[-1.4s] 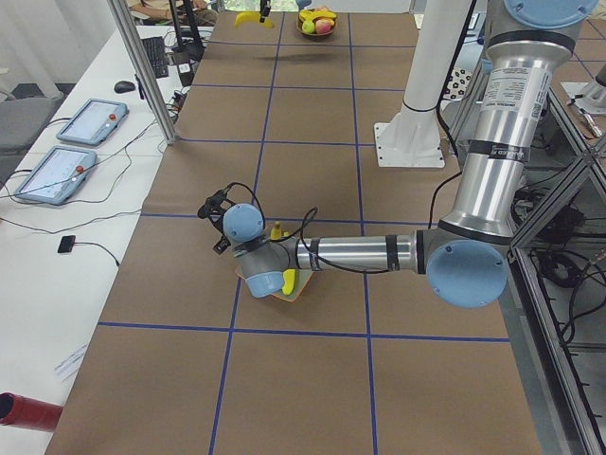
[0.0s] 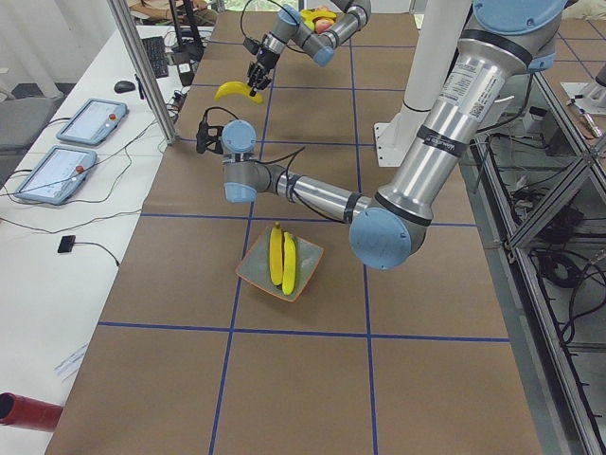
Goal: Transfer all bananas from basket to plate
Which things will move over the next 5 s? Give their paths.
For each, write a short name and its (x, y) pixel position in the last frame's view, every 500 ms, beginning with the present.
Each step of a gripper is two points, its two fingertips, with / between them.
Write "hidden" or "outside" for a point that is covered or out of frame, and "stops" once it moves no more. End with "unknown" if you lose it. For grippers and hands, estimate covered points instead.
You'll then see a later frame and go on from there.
yellow banana: (238, 90) (240, 93) (241, 96) (243, 99) (246, 99) (248, 99) (251, 99) (245, 133) (240, 168) (238, 199) (246, 218)
robot's left gripper: (227, 162)/(230, 136) (241, 129)/(239, 103) (249, 111)/(246, 85) (251, 107)/(249, 82) (251, 101)/(249, 85) (250, 100)/(249, 88) (247, 104)/(246, 92) (241, 121)/(240, 109) (232, 160)/(232, 148) (225, 200)/(226, 187) (236, 235)/(238, 222)
robot's right gripper: (250, 96)/(246, 92) (254, 103)/(250, 99) (261, 107)/(257, 104) (265, 108)/(261, 106) (266, 107)/(262, 105) (263, 98)/(256, 96) (253, 83)/(248, 81) (241, 57)/(238, 55) (240, 39)/(236, 34) (245, 28)/(239, 21) (247, 28)/(241, 20)

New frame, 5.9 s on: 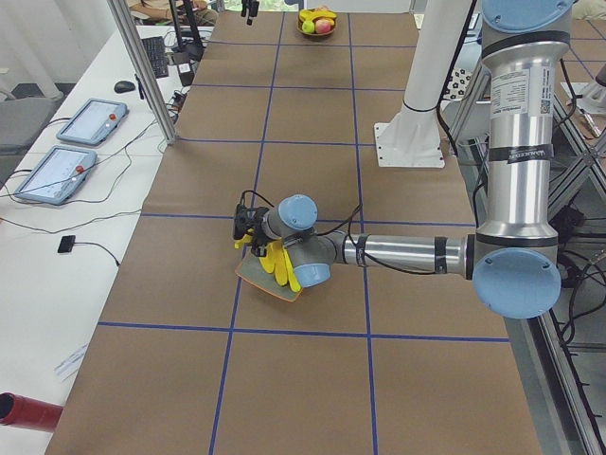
robot's left gripper: (249, 245)/(250, 232) (251, 252)/(253, 225) (250, 248)/(253, 220) (247, 237)/(251, 209) (244, 233)/(248, 206) (243, 230)/(247, 202) stops
robot's right gripper: (248, 28)/(243, 21) (248, 28)/(243, 20) (249, 27)/(243, 19) (262, 18)/(256, 11) (287, 12)/(279, 5) (309, 18)/(303, 13) (320, 22)/(314, 17) stops

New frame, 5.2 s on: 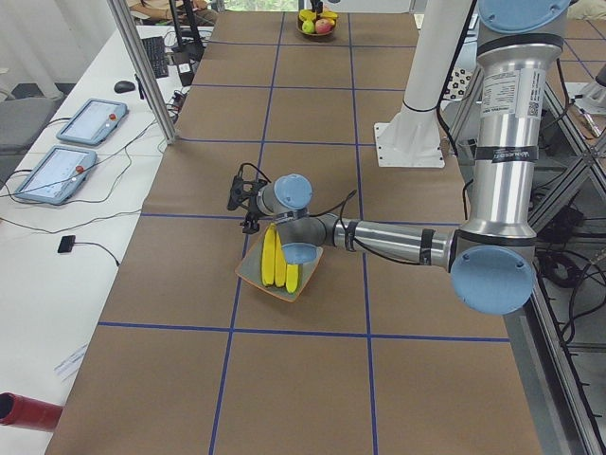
yellow banana: (319, 14) (316, 13) (311, 10) (304, 5) (291, 11) (269, 30) (253, 52) (250, 80) (247, 105) (245, 99) (244, 94)
robot's left gripper: (242, 224)/(247, 197) (241, 224)/(247, 196) (242, 224)/(247, 197) (242, 226)/(248, 198) (242, 226)/(247, 198) (240, 220)/(245, 193) (234, 210)/(239, 183) (233, 187)/(236, 160) (239, 148)/(237, 121) (244, 135)/(240, 108) (246, 133)/(244, 106)
robot's right gripper: (317, 24)/(313, 18) (316, 24)/(314, 21) (311, 22)/(309, 18) (305, 16)/(302, 13) (288, 10)/(286, 6) (263, 29)/(261, 25) (250, 60)/(249, 57) (251, 94)/(251, 91) (251, 111)/(252, 110) (252, 112)/(254, 111) (247, 99)/(249, 100)

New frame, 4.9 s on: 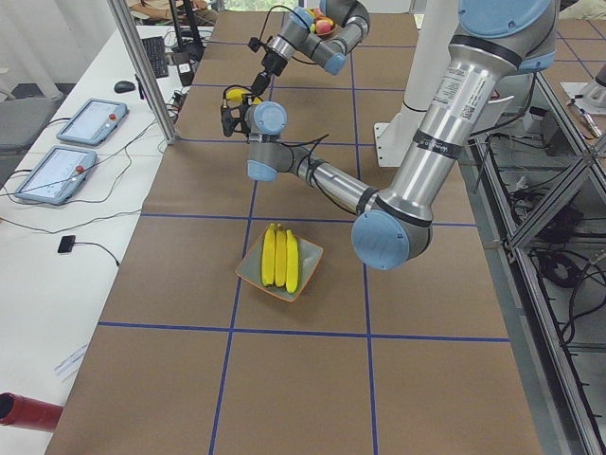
yellow banana: (243, 95) (246, 93) (250, 92) (255, 93) (259, 93) (263, 94) (264, 95) (266, 96) (266, 108) (265, 125) (268, 145)
robot's left gripper: (246, 134)/(243, 106) (259, 133)/(259, 106) (278, 130)/(282, 104) (282, 128)/(287, 103) (283, 126)/(288, 103) (285, 123)/(289, 104) (286, 121)/(290, 103) (287, 118)/(290, 106) (287, 121)/(289, 110) (289, 135)/(291, 124) (284, 165)/(288, 154)
robot's right gripper: (247, 101)/(249, 102) (248, 94)/(250, 97) (249, 95)/(251, 98) (254, 97)/(256, 100) (262, 97)/(263, 100) (266, 99)/(267, 102) (269, 102)/(270, 104) (270, 101)/(270, 104) (268, 92)/(269, 98) (262, 80)/(264, 86) (254, 76)/(257, 74)

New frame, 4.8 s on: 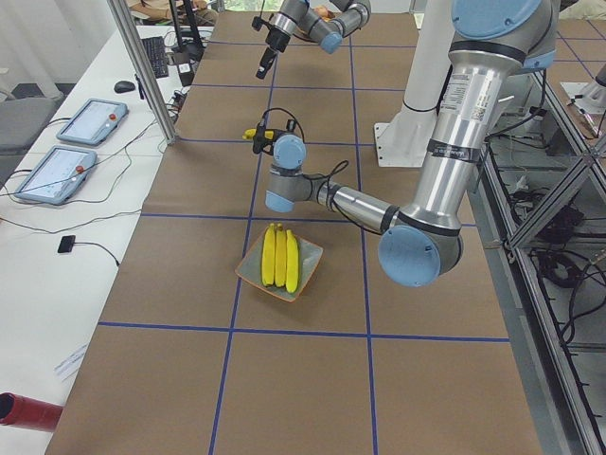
yellow banana: (263, 135) (273, 159) (281, 183) (269, 200) (257, 217) (250, 236) (251, 259) (271, 263) (297, 259) (303, 259) (304, 260)
robot's left gripper: (285, 147)/(287, 136) (286, 183)/(292, 173) (303, 212)/(312, 204) (312, 232)/(321, 224) (291, 237)/(299, 226) (255, 259)/(263, 247) (248, 289)/(260, 282) (286, 275)/(299, 271) (302, 270)/(314, 266) stops
robot's right gripper: (257, 78)/(259, 79) (252, 67)/(253, 63) (254, 54)/(254, 48) (257, 51)/(256, 44) stops

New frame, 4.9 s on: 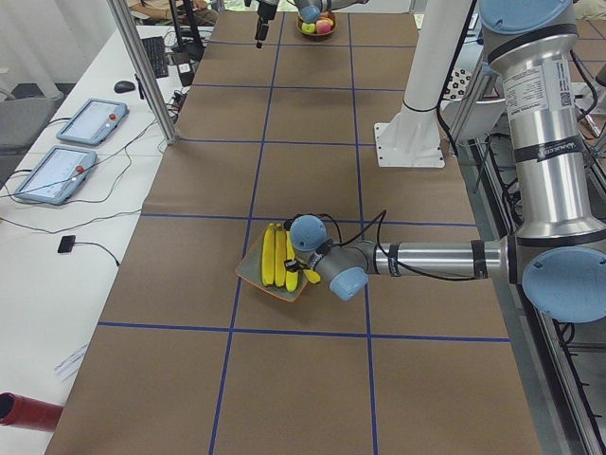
robot's left gripper: (302, 270)/(316, 266) (293, 267)/(317, 260) (272, 256)/(296, 239) (245, 267)/(262, 241) (233, 287)/(248, 259) (236, 325)/(252, 293) (250, 340)/(260, 306) (253, 330)/(256, 295) (255, 329)/(261, 295) (266, 328)/(271, 294) (272, 328)/(277, 293)
robot's right gripper: (258, 50)/(256, 43) (258, 50)/(256, 43) (259, 51)/(258, 43) (260, 46)/(259, 39) (260, 32)/(259, 24) (273, 24)/(270, 14) (289, 17)/(286, 7) (298, 17)/(296, 8) (303, 16)/(301, 7) (308, 15)/(306, 6) (309, 15)/(308, 6)

